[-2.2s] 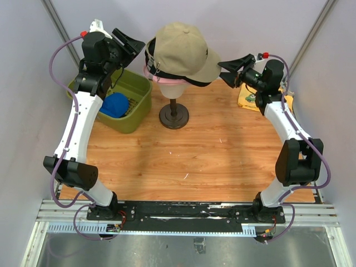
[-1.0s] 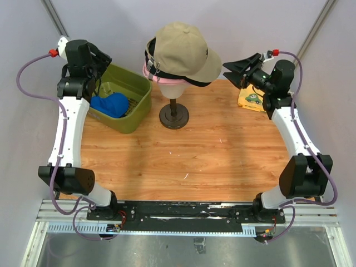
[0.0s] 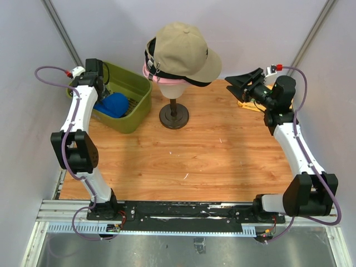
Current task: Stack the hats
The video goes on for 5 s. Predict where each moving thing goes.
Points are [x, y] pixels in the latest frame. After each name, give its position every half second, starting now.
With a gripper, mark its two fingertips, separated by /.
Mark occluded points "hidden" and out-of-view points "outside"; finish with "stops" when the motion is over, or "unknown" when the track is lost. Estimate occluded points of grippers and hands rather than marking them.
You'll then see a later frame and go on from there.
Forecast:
blue baseball cap: [111, 105] [111, 105] [112, 104] [114, 104] [115, 104] [113, 110] [109, 119] stops
green plastic basket: [112, 97] [112, 97] [113, 96] [115, 95] [116, 95] [115, 101] [110, 108] stops
robot's left gripper: [86, 109]/[99, 99] [85, 109]/[99, 101] [88, 109]/[103, 102] [91, 112]/[101, 108] [95, 108]/[97, 107] [90, 116]/[92, 115] [81, 129]/[91, 121] [80, 124]/[92, 114] [84, 120]/[98, 111] [85, 114]/[99, 106] [87, 117]/[102, 110]
robot's right gripper: [226, 78]/[227, 86] [226, 80]/[227, 88] [225, 82]/[226, 90] [225, 85]/[226, 92] [226, 84]/[227, 91] [227, 83]/[228, 91] [226, 86]/[227, 93] [226, 86]/[227, 93] [223, 86]/[224, 93] stops

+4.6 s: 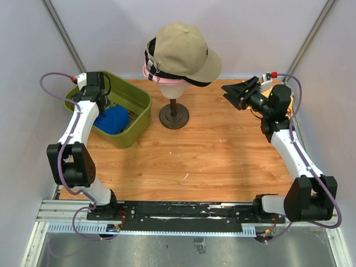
blue baseball cap: [111, 120] [111, 119] [112, 119] [106, 116] [97, 102] [98, 83] [101, 67] [109, 57] [119, 63] [127, 67] [131, 64]
robot's left gripper: [85, 113]/[100, 105] [87, 117]/[101, 111] [93, 118]/[99, 116] [97, 114]/[97, 114] [89, 89]/[89, 89] [84, 66]/[84, 66] [84, 47]/[84, 47] [87, 28]/[87, 28] [101, 30]/[101, 30] [108, 37]/[108, 37] [113, 39]/[113, 39]
robot's right gripper: [222, 87]/[223, 94] [222, 89]/[223, 96] [222, 89]/[223, 96] [222, 89]/[223, 96] [226, 78]/[229, 85] [222, 68]/[226, 72] [207, 61]/[211, 63] [185, 62]/[187, 63] [163, 63]/[163, 66] [153, 62]/[151, 64] [151, 60]/[151, 61]

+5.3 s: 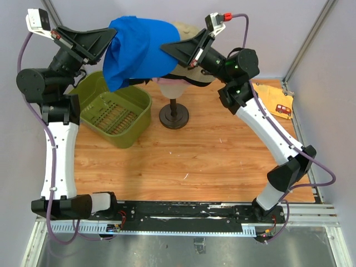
blue baseball cap: [139, 51] [143, 29] [158, 29] [173, 29] [183, 30] [186, 33] [188, 34] [186, 28] [182, 25] [181, 23] [177, 23]
robot's left gripper: [115, 29]/[115, 29] [111, 21]/[109, 17] [108, 25]/[109, 19] [116, 34]/[119, 28] [131, 43]/[135, 37] [143, 45]/[147, 39] [146, 37]/[150, 30] [146, 33]/[150, 24] [147, 30]/[150, 21] [147, 34]/[151, 23] [145, 32]/[145, 20]
robot's right gripper: [161, 46]/[161, 46] [170, 21]/[170, 21] [184, 17]/[184, 18] [195, 23]/[195, 23] [212, 26]/[211, 26] [217, 32]/[217, 33] [219, 32]/[218, 33] [218, 23]/[217, 23] [210, 20]/[210, 20] [209, 18]/[209, 18] [203, 19]/[202, 20]

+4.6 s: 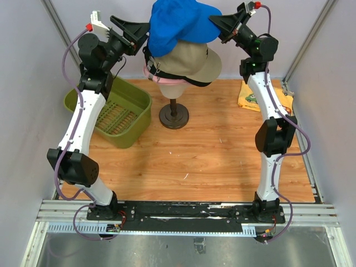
blue baseball cap: [181, 23] [176, 23] [173, 25] [178, 31] [180, 36] [182, 39] [184, 40] stops
robot's left gripper: [147, 36]/[151, 24] [143, 29]/[143, 17] [136, 19]/[136, 12] [141, 17]/[142, 11] [143, 24]/[145, 16] [145, 26]/[150, 18] [144, 36]/[151, 27] [147, 41]/[155, 31] [147, 37]/[155, 27] [149, 34]/[154, 26] [154, 33]/[156, 29]
robot's right gripper: [209, 17]/[208, 18] [203, 19]/[202, 20] [204, 21]/[204, 22] [210, 28]/[209, 28] [211, 33]/[210, 33] [212, 40]/[211, 40] [213, 41]/[213, 42] [213, 42]/[213, 42] [217, 41]/[216, 41] stops

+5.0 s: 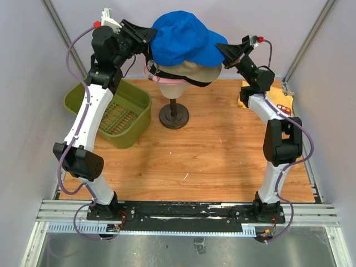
blue baseball cap: [186, 41] [184, 42] [184, 46] [185, 50] [186, 51] [186, 52] [186, 53] [185, 53] [183, 51] stops
robot's left gripper: [154, 32]/[156, 30] [153, 24]/[153, 24] [153, 29]/[153, 29] [155, 33]/[155, 33] [156, 36]/[156, 36] [156, 37]/[156, 37] [155, 40]/[155, 40] [154, 40]/[154, 40] [152, 41]/[154, 38] [147, 44]/[151, 37] [144, 45]/[149, 37]
robot's right gripper: [216, 44]/[216, 44] [216, 49]/[215, 50] [217, 55]/[217, 56] [217, 59]/[217, 59] [217, 60]/[216, 61] [218, 60]/[218, 60] [217, 62]/[217, 63] [216, 60]/[216, 61] [216, 61]/[215, 67] [222, 62]/[220, 71] [223, 62]/[221, 71]

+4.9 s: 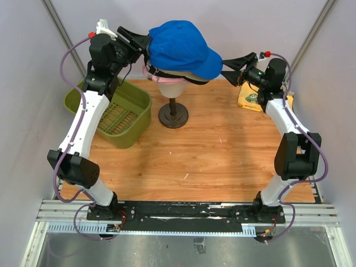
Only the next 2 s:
robot's left gripper: [145, 45]/[150, 37] [138, 43]/[144, 33] [130, 44]/[137, 32] [98, 63]/[112, 47] [101, 102]/[118, 90]
robot's right gripper: [222, 62]/[221, 71] [225, 61]/[224, 71] [228, 63]/[230, 72] [249, 82]/[267, 91] [257, 106]/[279, 112]

